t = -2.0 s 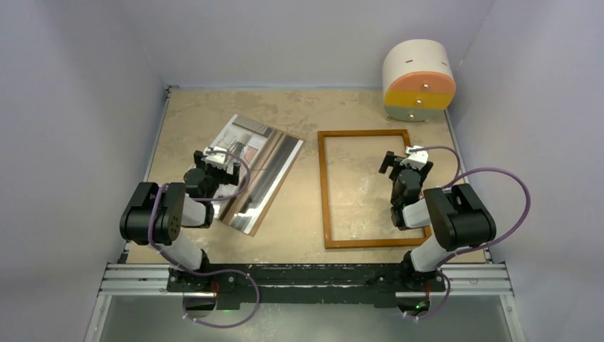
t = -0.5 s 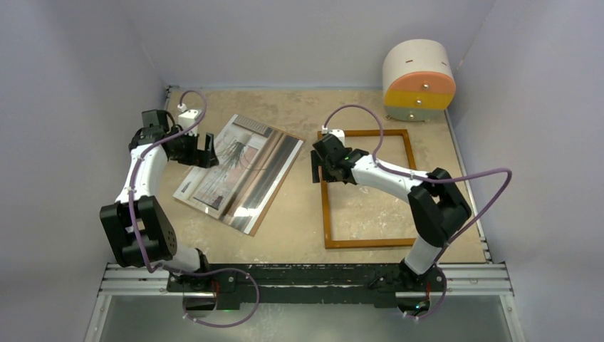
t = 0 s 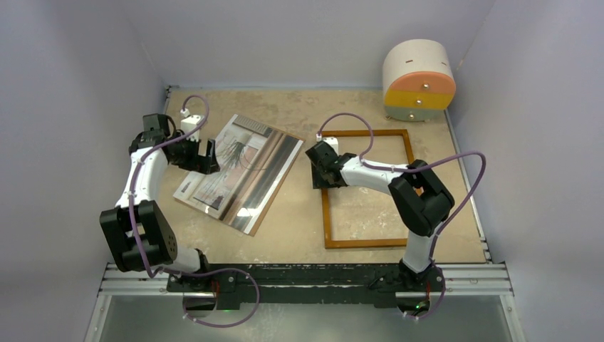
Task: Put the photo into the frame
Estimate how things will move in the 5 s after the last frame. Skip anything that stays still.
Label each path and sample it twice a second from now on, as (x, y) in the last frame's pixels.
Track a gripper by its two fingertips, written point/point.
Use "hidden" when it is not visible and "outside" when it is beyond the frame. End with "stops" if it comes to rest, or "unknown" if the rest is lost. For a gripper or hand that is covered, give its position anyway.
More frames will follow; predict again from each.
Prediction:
wooden picture frame: (370, 188) (362, 191) (326, 178) (289, 175) (294, 171) (310, 170) (336, 173) (351, 178) (339, 180) (324, 180) (312, 181)
printed photo: (241, 173) (241, 173) (241, 173) (241, 173) (241, 173) (241, 173) (241, 173) (241, 173) (241, 173) (234, 172) (225, 171)
clear plastic sheet: (241, 173) (241, 173) (241, 173) (241, 173) (241, 173) (241, 173) (241, 173) (241, 173) (241, 173) (234, 172) (225, 171)
robot's left gripper: (197, 162)/(219, 168) (198, 166)/(220, 171) (195, 165)/(218, 170) (193, 160)/(216, 166) (204, 151)/(226, 161) (238, 145)/(259, 162) (264, 139)/(283, 158) (257, 146)/(277, 165) (247, 155)/(267, 174) (226, 159)/(247, 175) (224, 165)/(244, 182)
robot's right gripper: (319, 184)/(333, 183) (312, 186)/(317, 186) (276, 168)/(281, 168) (252, 150)/(256, 151) (268, 134)/(270, 137) (311, 137)/(312, 141) (343, 131)/(352, 142) (368, 152)/(380, 157) (376, 172)/(383, 174) (370, 172)/(376, 174) (354, 181)/(359, 182)

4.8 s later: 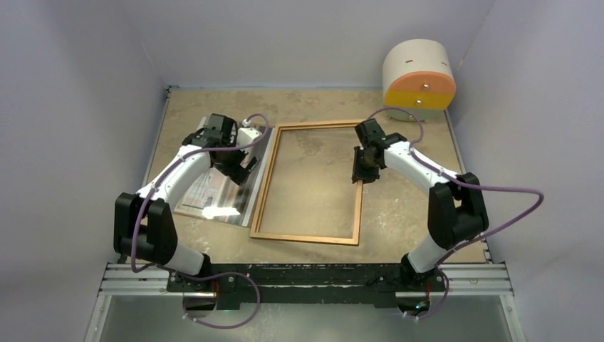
wooden picture frame: (312, 181) (312, 181) (313, 183) (327, 182) (335, 181) stops
robot's left gripper: (225, 164)/(245, 181) (220, 170)/(240, 188) (218, 169)/(238, 188) (210, 166)/(230, 183) (185, 158)/(209, 172) (157, 158)/(184, 166) (137, 162)/(164, 165) (142, 163)/(168, 164) (150, 159)/(175, 165) (147, 156)/(172, 163) (149, 154)/(173, 163)
robot's right gripper: (355, 181)/(360, 182) (357, 182)/(361, 182) (357, 182)/(365, 182) (371, 179)/(378, 179) (364, 175)/(385, 175) (325, 139)/(353, 140) (251, 162)/(277, 161) (250, 172)/(273, 173) (262, 153)/(282, 158) (259, 141)/(277, 147) (256, 136)/(273, 142)

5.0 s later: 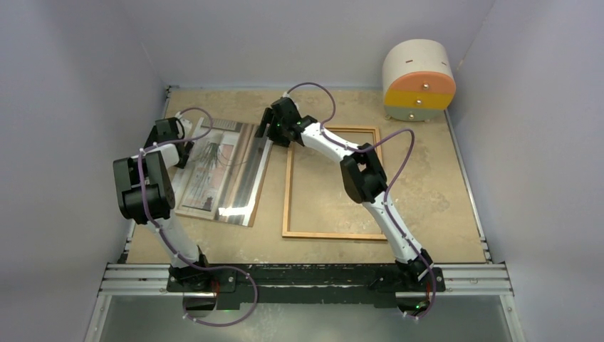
clear plastic sheet: (221, 171) (216, 171) (213, 170) (211, 170) (228, 169) (273, 172) (309, 185) (315, 183) (316, 182) (306, 180) (305, 177)
robot's left gripper: (149, 154)/(173, 163) (150, 153)/(174, 163) (151, 154)/(174, 164) (151, 155)/(175, 166) (143, 159)/(169, 170) (183, 140)/(206, 157) (230, 151)/(247, 172) (240, 148)/(255, 169) (242, 150)/(258, 171) (247, 156)/(262, 176) (248, 157)/(264, 178)
robot's right gripper: (256, 136)/(273, 142) (250, 141)/(266, 145) (243, 139)/(260, 141) (231, 138)/(243, 145) (244, 146)/(244, 146) (338, 139)/(338, 139) (352, 166)/(366, 171) (353, 170)/(376, 181) (345, 199)/(363, 214) (334, 194)/(346, 209) (335, 189)/(339, 197)

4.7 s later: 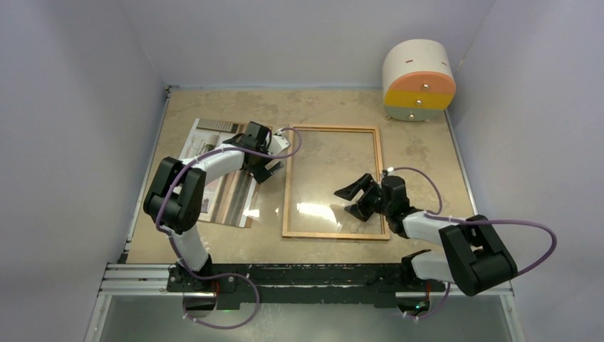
wooden picture frame: (335, 181) (335, 181) (335, 181) (335, 181) (335, 181) (331, 182) (322, 184) (316, 186) stops
clear plastic sheet: (302, 180) (308, 174) (314, 169) (323, 165) (336, 165) (331, 172) (323, 178) (311, 177) (297, 172) (293, 178) (306, 184)
robot's left gripper: (248, 157)/(263, 177) (250, 159)/(265, 180) (249, 157)/(264, 177) (263, 144)/(280, 160) (276, 156)/(292, 171) (276, 163)/(291, 178) (264, 165)/(278, 184) (254, 164)/(269, 183) (210, 129)/(232, 143) (193, 155)/(217, 165) (195, 157)/(218, 169)
robot's right gripper: (335, 192)/(344, 206) (331, 182)/(335, 188) (336, 172)/(336, 172) (358, 139)/(358, 139) (362, 154)/(362, 154) (361, 160)/(361, 160) (352, 171)/(352, 171) (348, 169)/(348, 169) (318, 146)/(318, 146) (317, 168)/(317, 168) (331, 176)/(331, 176)

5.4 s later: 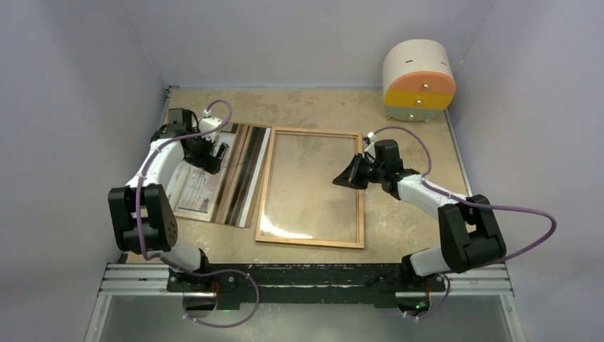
robot's left gripper: (196, 158)/(219, 170) (197, 158)/(219, 170) (203, 160)/(224, 173) (229, 163)/(247, 180) (237, 168)/(254, 186) (242, 167)/(259, 185) stops
robot's right gripper: (334, 181)/(334, 181) (335, 182)/(335, 182) (335, 182)/(335, 182) (336, 182)/(336, 182) (335, 180)/(335, 180) (330, 171)/(330, 171) (328, 166)/(328, 166) (330, 172)/(330, 172) (333, 176)/(333, 176) (327, 169)/(327, 169) (324, 169)/(325, 169)

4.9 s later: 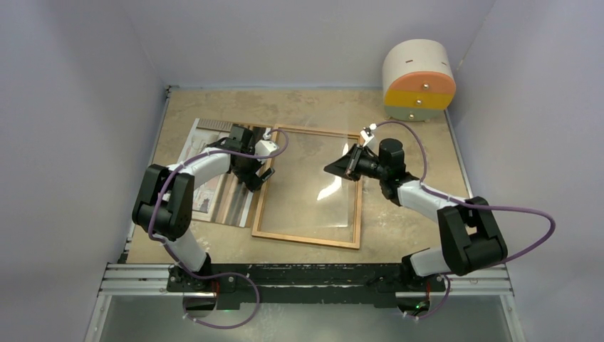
clear plastic sheet: (305, 175) (307, 180) (309, 183) (311, 185) (311, 186) (311, 186) (311, 186) (311, 186) (311, 186) (311, 186) (317, 186)
robot's left gripper: (244, 170)/(260, 188) (244, 170)/(260, 189) (245, 171)/(260, 189) (245, 171)/(260, 190) (244, 172)/(260, 190) (245, 171)/(260, 189) (255, 163)/(269, 182) (241, 137)/(259, 156) (163, 141)/(189, 149) (143, 153)/(170, 158) (152, 157)/(179, 163)
robot's right gripper: (324, 168)/(324, 168) (324, 172)/(333, 177) (325, 173)/(342, 179) (331, 174)/(352, 179) (335, 174)/(357, 179) (341, 174)/(364, 178) (346, 170)/(369, 176) (347, 168)/(370, 174) (273, 155)/(295, 155) (234, 174)/(255, 172) (245, 172)/(265, 171)

